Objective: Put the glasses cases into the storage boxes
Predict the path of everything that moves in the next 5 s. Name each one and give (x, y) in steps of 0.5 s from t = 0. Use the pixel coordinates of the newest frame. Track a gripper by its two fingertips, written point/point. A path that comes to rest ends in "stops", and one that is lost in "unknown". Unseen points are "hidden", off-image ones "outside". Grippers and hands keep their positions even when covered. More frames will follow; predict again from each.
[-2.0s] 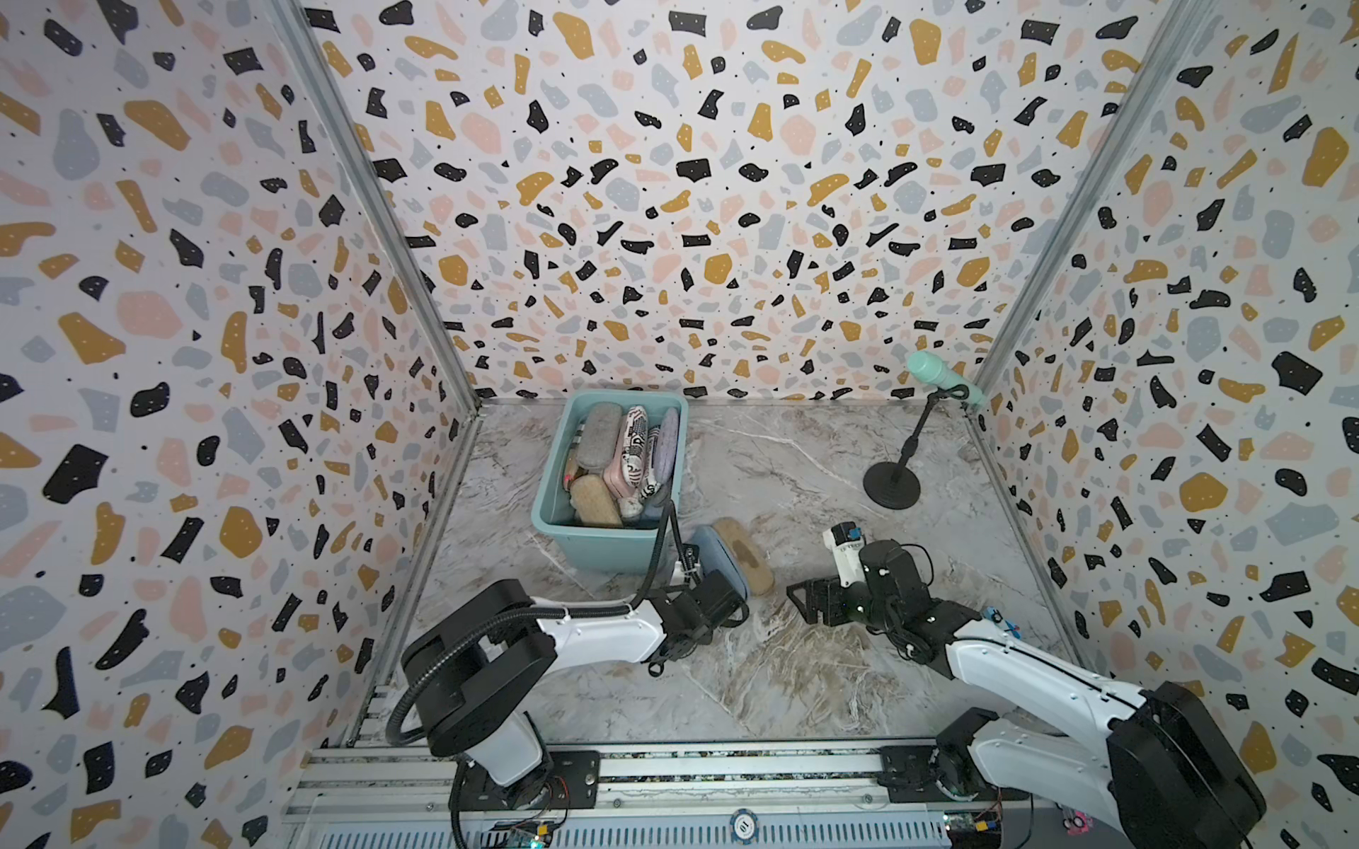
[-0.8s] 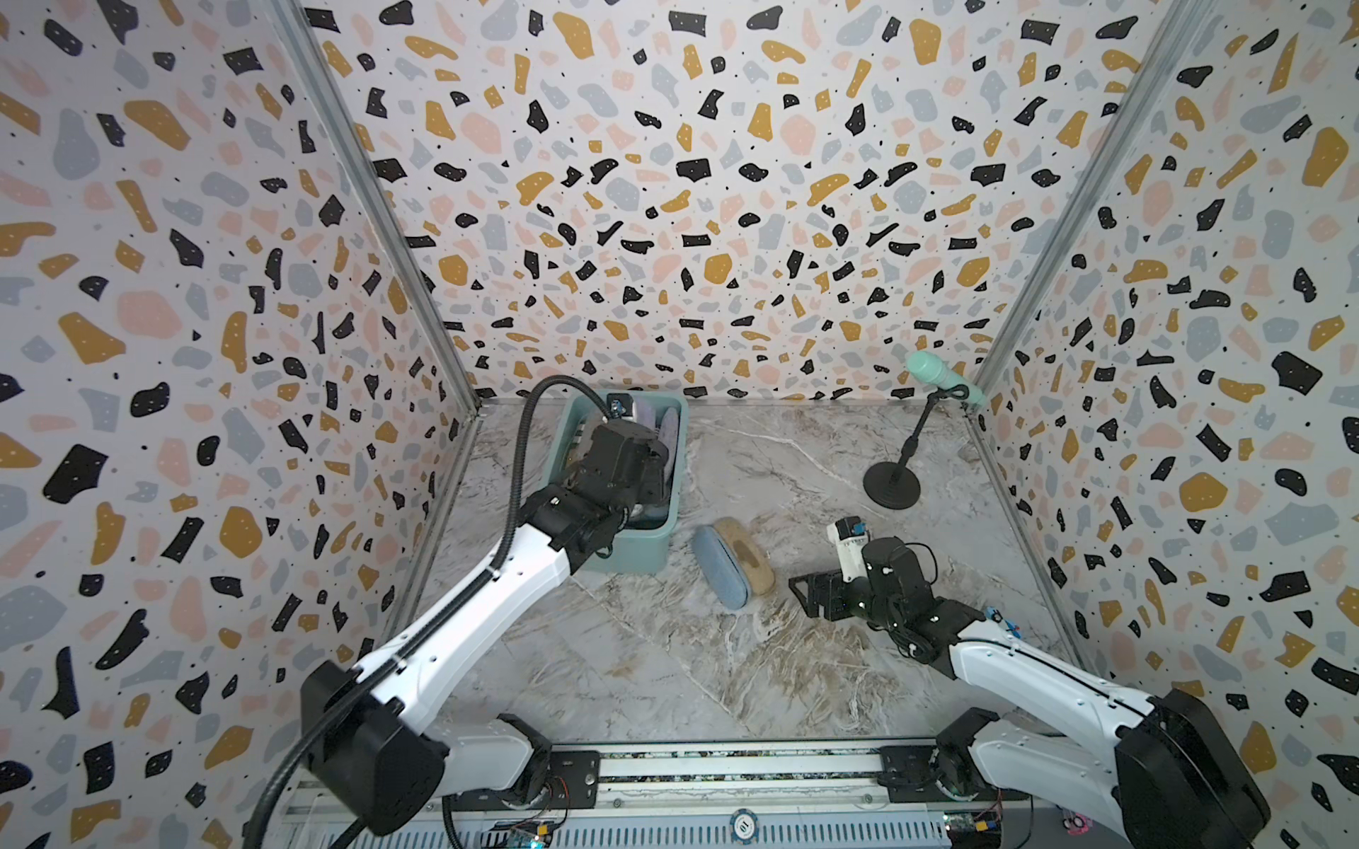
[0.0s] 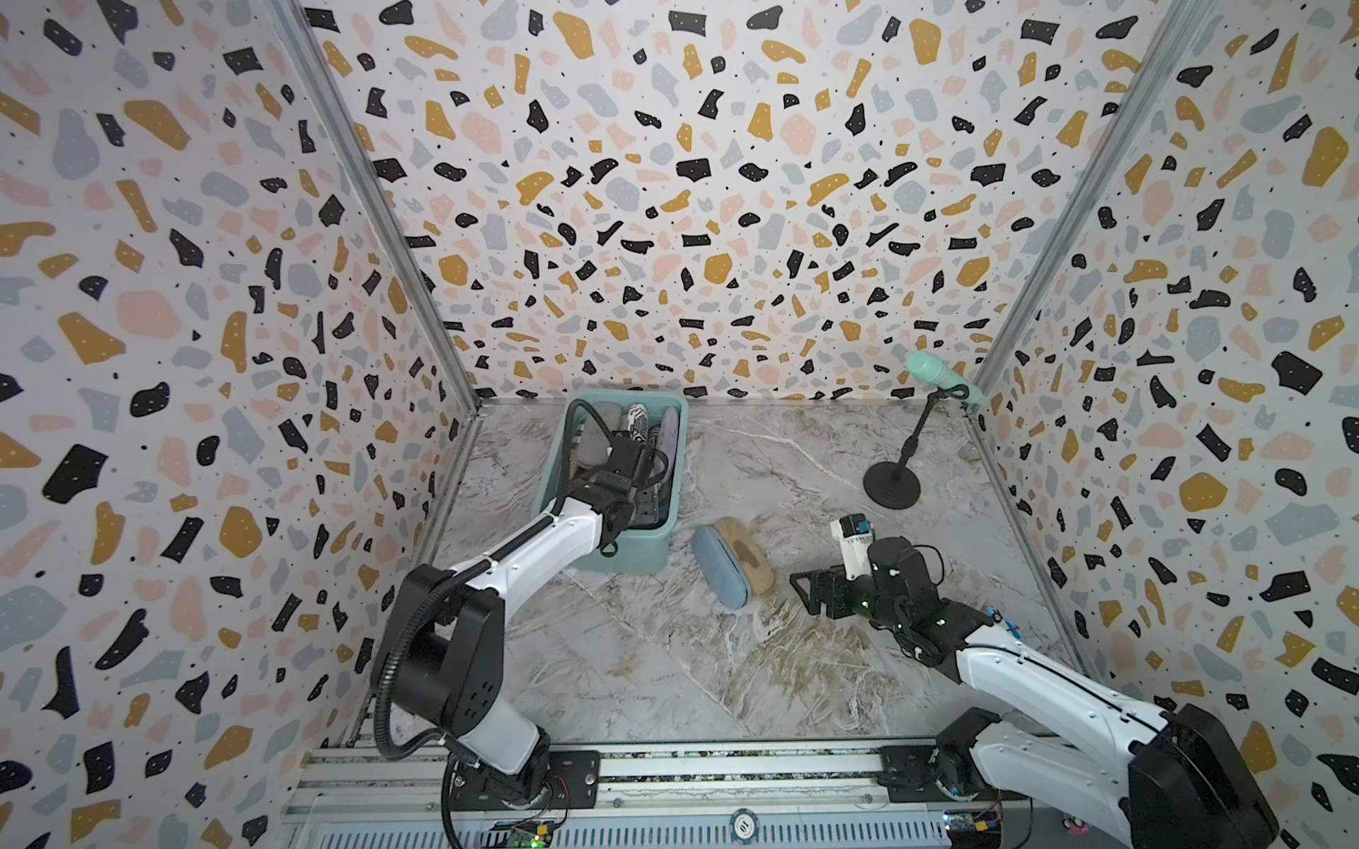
robot's left gripper: (607, 500)/(645, 498) (607, 480)/(652, 476) (572, 472)/(628, 456) (606, 528)/(644, 513) (667, 602)/(707, 591) (697, 581)/(739, 565) (704, 583)/(748, 569) (692, 585)/(735, 576) (677, 589)/(721, 584) stops

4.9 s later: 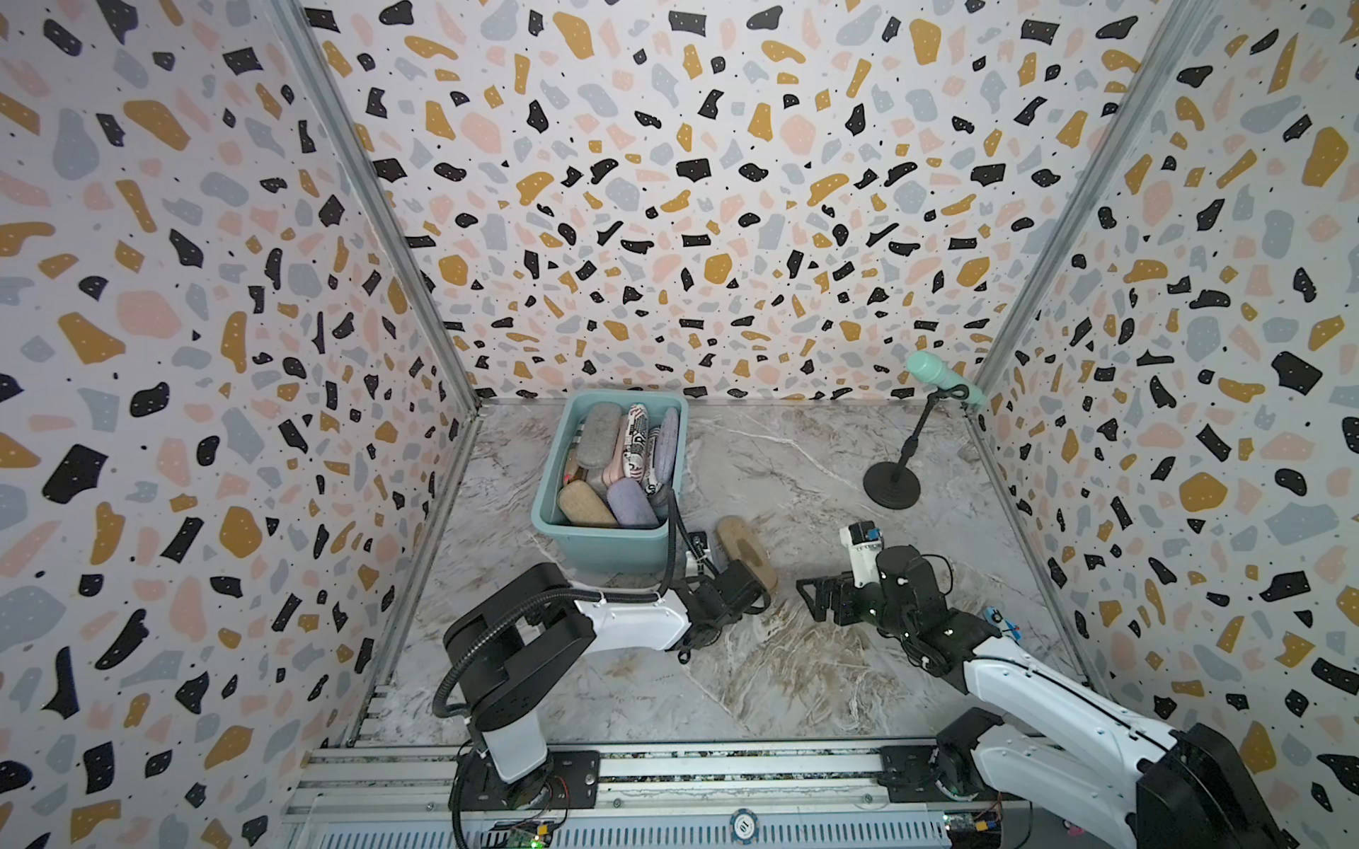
light blue glasses case: (713, 562) (708, 564) (709, 562) (710, 559) (725, 549) (705, 481) hidden hidden (646, 495) stops
robot's left gripper: (686, 594)/(726, 590) (671, 596)/(712, 593) (673, 589)/(715, 586) (683, 586)/(714, 585) (703, 578)/(736, 583) (700, 513)/(737, 518) (622, 466)/(657, 463) (625, 493)/(659, 490) (624, 489)/(672, 486) (607, 454)/(658, 449) (632, 447)/(670, 444)

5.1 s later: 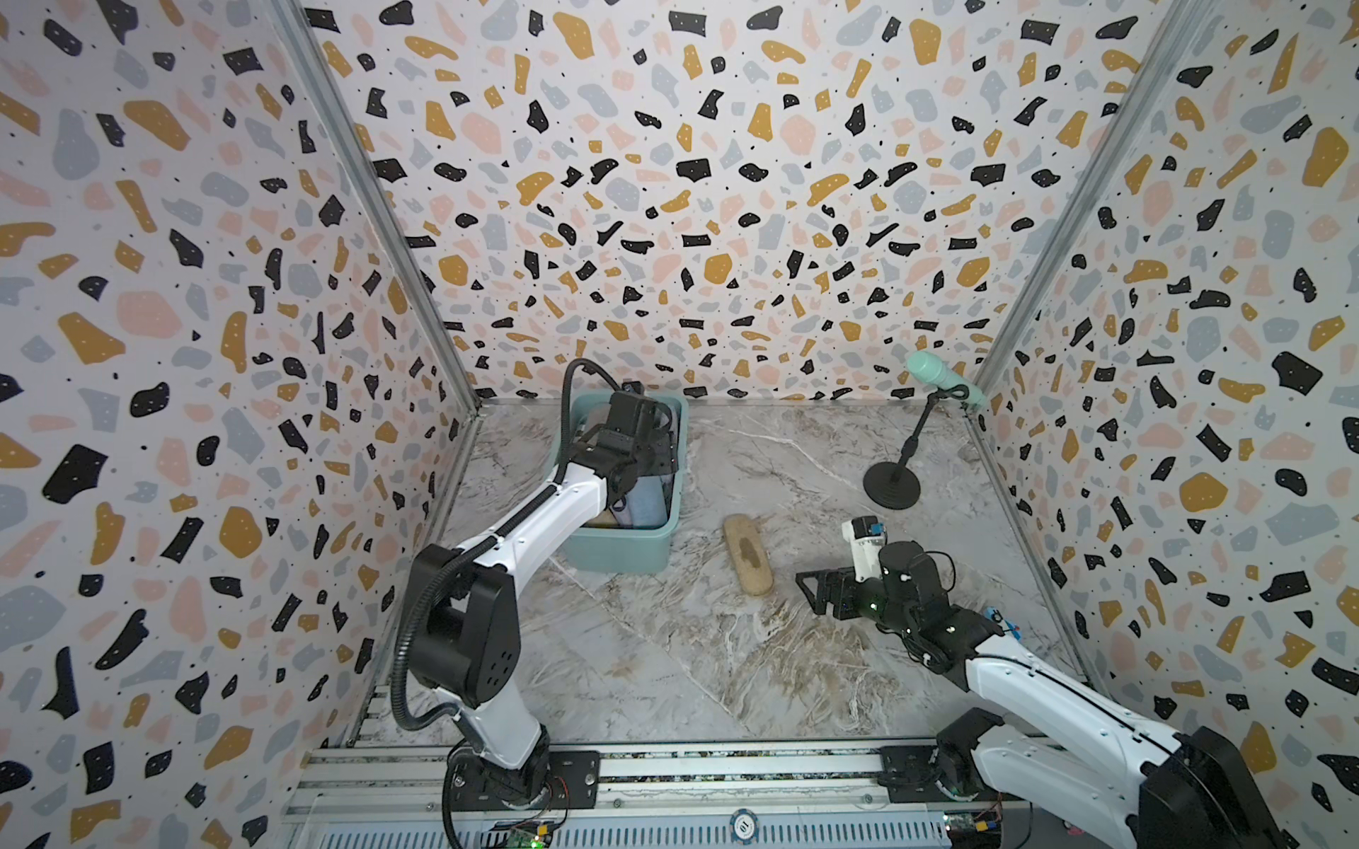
tan glasses case: (747, 554) (747, 554) (747, 554) (747, 554) (747, 554) (747, 554) (747, 554) (747, 554) (747, 552) (737, 539) (687, 485)
robot's left gripper: (636, 451)/(674, 448) (623, 449)/(664, 444) (704, 510)/(748, 515) (727, 548)/(773, 553) (724, 552)/(774, 551) (725, 557)/(777, 555) (725, 557)/(768, 553) (727, 551)/(764, 551) (730, 546)/(761, 548) (732, 545)/(763, 551) (738, 482)/(775, 490)

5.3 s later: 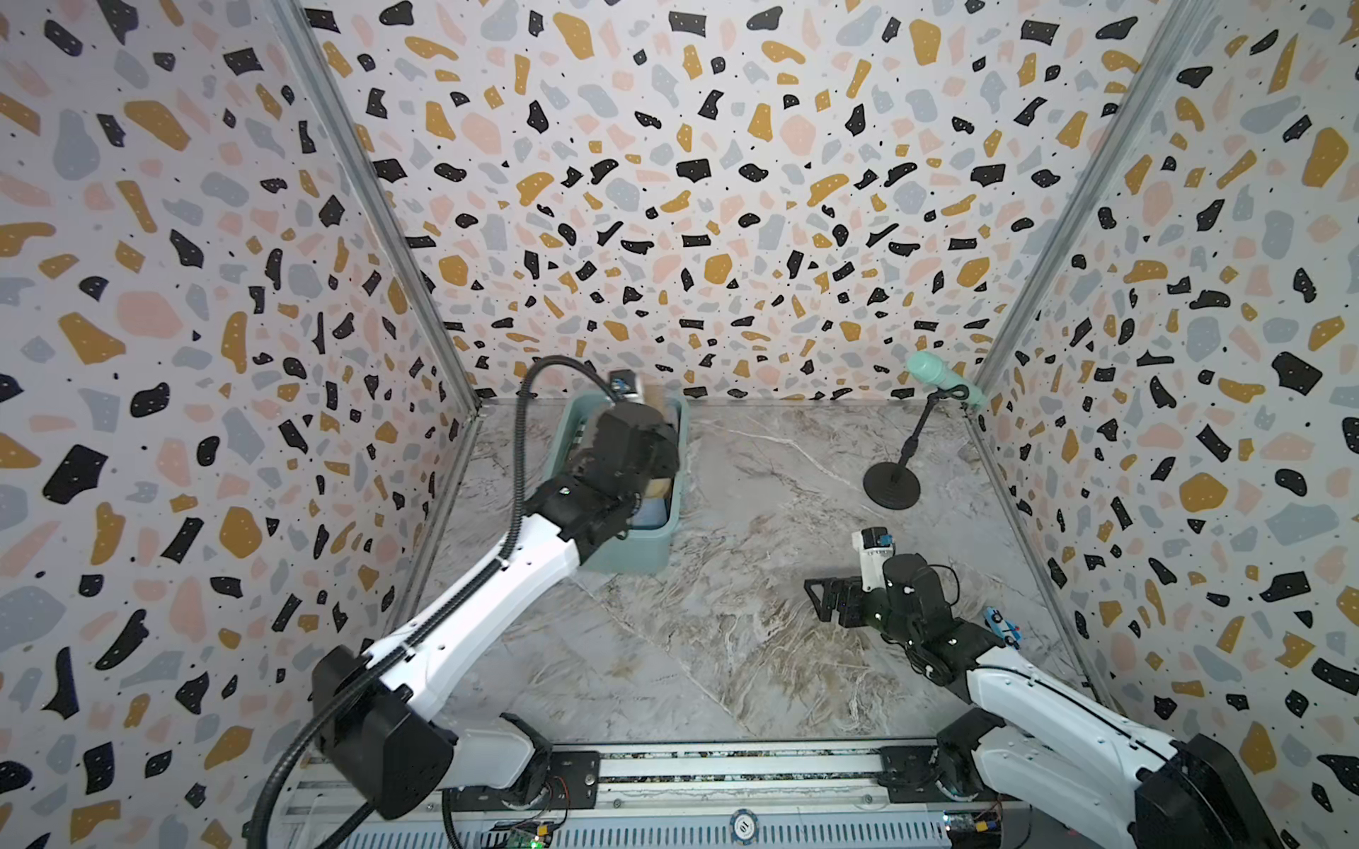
lavender glasses case: hidden (631, 503) (631, 503) (631, 503) (644, 507) (661, 513) (716, 539) (762, 566) stops
light blue glasses case: (646, 495) (646, 495) (646, 495) (646, 495) (658, 499) (676, 506) (731, 533) (779, 562) stops
tan glasses case: (656, 452) (603, 495) (602, 496) (601, 498) (613, 507) (629, 518) (684, 542) (729, 567) stops
teal storage box: (612, 480) (612, 480) (612, 480) (612, 480) (625, 485) (644, 493) (699, 517) (749, 539) stops
robot's left gripper: (633, 432)/(672, 429) (583, 486)/(617, 478) (562, 469)/(614, 456) (530, 480)/(557, 471) (565, 478)/(573, 476) (576, 498)/(582, 496) (641, 522)/(647, 520) (685, 532)/(691, 531) (673, 543)/(680, 541) (647, 512)/(697, 504) (585, 502)/(649, 494)
robot's right gripper: (806, 581)/(846, 580) (800, 574)/(839, 572) (800, 576)/(840, 574) (800, 576)/(840, 574) (800, 576)/(840, 574) (800, 576)/(840, 574) (803, 567)/(842, 566) (817, 564)/(859, 565) (814, 560)/(857, 559) (820, 552)/(866, 551) (856, 517)/(900, 521)

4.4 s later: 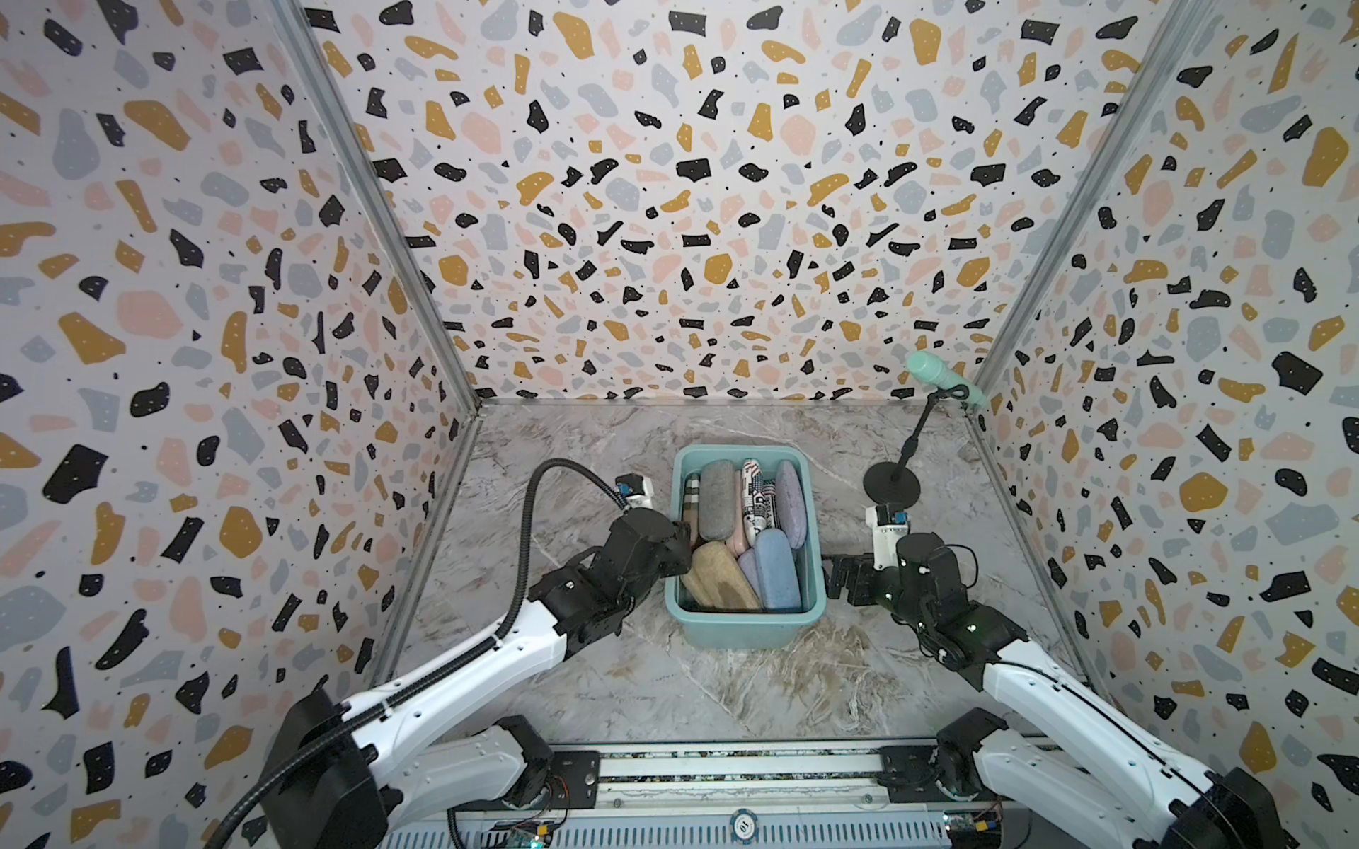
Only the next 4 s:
robot's left gripper: (663, 532)/(688, 527) (602, 483)/(665, 477) (544, 534)/(608, 521) (483, 571)/(542, 550) (496, 553)/(552, 535) stops
robot's right gripper: (816, 557)/(860, 557) (842, 524)/(886, 525) (869, 516)/(921, 520) (839, 548)/(892, 526) (853, 538)/(906, 520) (872, 537)/(925, 523) (868, 523)/(918, 513) stops

